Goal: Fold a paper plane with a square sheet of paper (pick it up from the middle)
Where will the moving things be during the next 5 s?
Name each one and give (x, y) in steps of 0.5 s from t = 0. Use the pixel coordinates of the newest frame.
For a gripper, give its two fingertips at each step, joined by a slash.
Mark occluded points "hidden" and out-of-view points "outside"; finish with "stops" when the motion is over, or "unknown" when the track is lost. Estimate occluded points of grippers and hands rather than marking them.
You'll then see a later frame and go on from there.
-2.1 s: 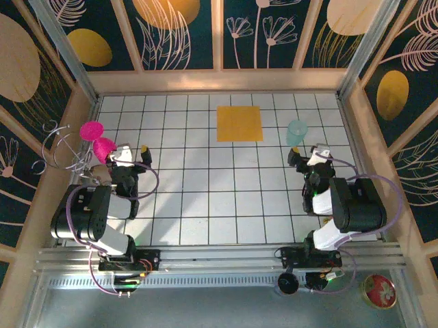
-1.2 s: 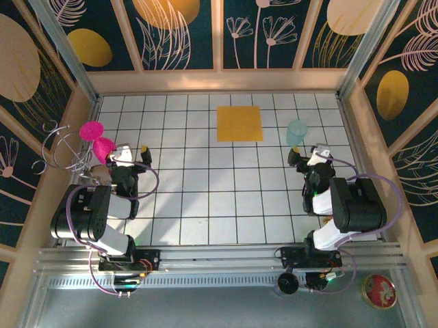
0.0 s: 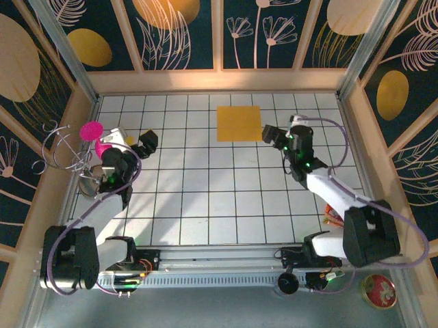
orange square paper: (240, 124) (240, 124) (239, 124) (234, 135) (221, 165) (221, 167) stops
robot's left gripper: (132, 137)/(151, 130) (180, 148)/(195, 142) (195, 156)/(209, 150) (191, 156)/(206, 149) (190, 159)/(201, 153) (200, 167)/(206, 164) (205, 168)/(210, 165) (205, 171)/(208, 168) (203, 172)/(208, 167) (204, 166)/(209, 163) (202, 167)/(208, 163)
robot's right gripper: (268, 127)/(290, 132) (242, 121)/(254, 126) (236, 121)/(247, 126) (235, 134)/(246, 138) (223, 164)/(232, 169) (229, 156)/(236, 159) (233, 160)/(240, 163) (232, 162)/(237, 164) (228, 162)/(232, 164) (229, 154)/(234, 157) (229, 159)/(233, 161)

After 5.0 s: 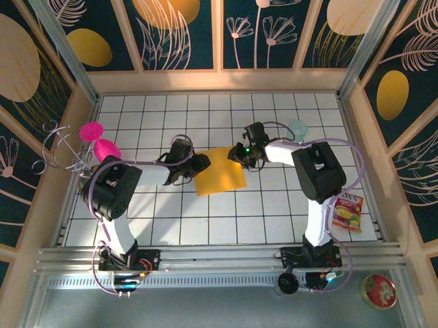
orange square paper: (218, 169) (216, 170) (213, 170) (213, 169) (217, 161) (222, 151) (221, 152) (222, 152) (221, 157) (218, 164) (217, 163)
robot's left gripper: (202, 167)/(208, 163) (202, 169)/(210, 162) (202, 169)/(211, 160) (204, 169)/(208, 166) (210, 149)/(212, 147) (213, 146)/(215, 144) (212, 148)/(215, 146) (190, 151)/(201, 142) (182, 156)/(196, 148) (196, 166)/(206, 160) (203, 168)/(212, 163)
robot's right gripper: (229, 159)/(233, 161) (221, 160)/(225, 162) (211, 164)/(214, 166) (221, 158)/(224, 161) (230, 144)/(238, 151) (228, 141)/(231, 143) (229, 148)/(229, 148) (236, 136)/(236, 136) (216, 153)/(216, 153) (223, 158)/(223, 158) (220, 156)/(220, 156)

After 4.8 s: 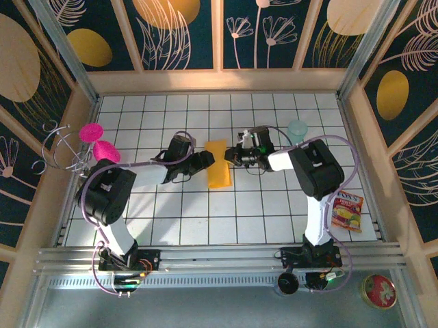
robot's right gripper: (222, 157)/(222, 157) (222, 156)/(223, 156) (235, 145)/(237, 147) (229, 152)/(232, 153) (227, 152)/(229, 153) (220, 157)/(222, 158) (220, 159)/(222, 160) (221, 160)/(222, 160) (220, 160)/(221, 161) (221, 163)/(222, 163) (222, 163)/(223, 164)

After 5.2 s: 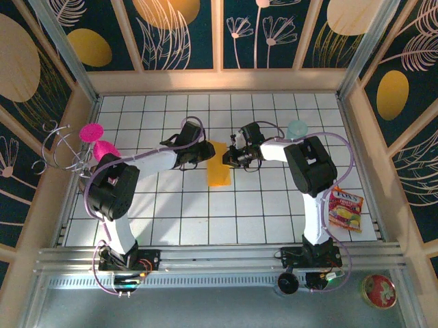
robot's left gripper: (207, 154)/(212, 152) (219, 163)/(219, 163) (215, 165)/(215, 165) (204, 160)/(204, 160) (216, 160)/(216, 160) (196, 155)/(196, 155) (216, 154)/(216, 154) (197, 152)/(197, 152) (217, 148)/(217, 148) (200, 146)/(200, 146) (217, 143)/(217, 143)

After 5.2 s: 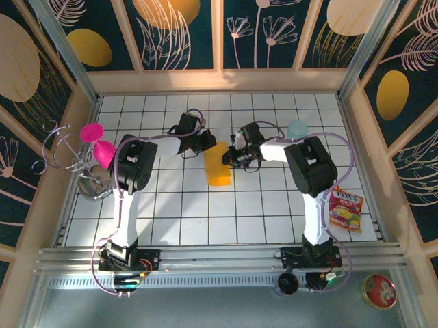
robot's left gripper: (215, 143)/(215, 143) (200, 137)/(200, 137) (213, 152)/(213, 152) (214, 170)/(214, 170) (204, 179)/(204, 179) (213, 162)/(213, 162) (213, 178)/(213, 178) (207, 187)/(207, 187) (200, 180)/(200, 180) (210, 161)/(215, 159) (211, 150)/(216, 147)
robot's right gripper: (224, 166)/(224, 166) (224, 166)/(224, 166) (224, 166)/(224, 166) (224, 166)/(224, 166) (224, 166)/(224, 166) (224, 166)/(224, 166) (224, 166)/(224, 166) (224, 166)/(224, 166) (224, 160)/(224, 160) (231, 154)/(236, 158) (234, 164)/(239, 168)

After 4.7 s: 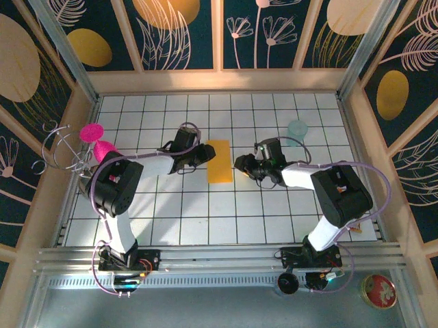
robot's right gripper: (234, 164)/(240, 169) (233, 164)/(239, 169) (228, 171)/(233, 176) (228, 172)/(234, 177) (228, 171)/(232, 174) (229, 173)/(229, 173) (231, 175)/(231, 175) (226, 172)/(226, 172) (217, 166)/(218, 166) stops

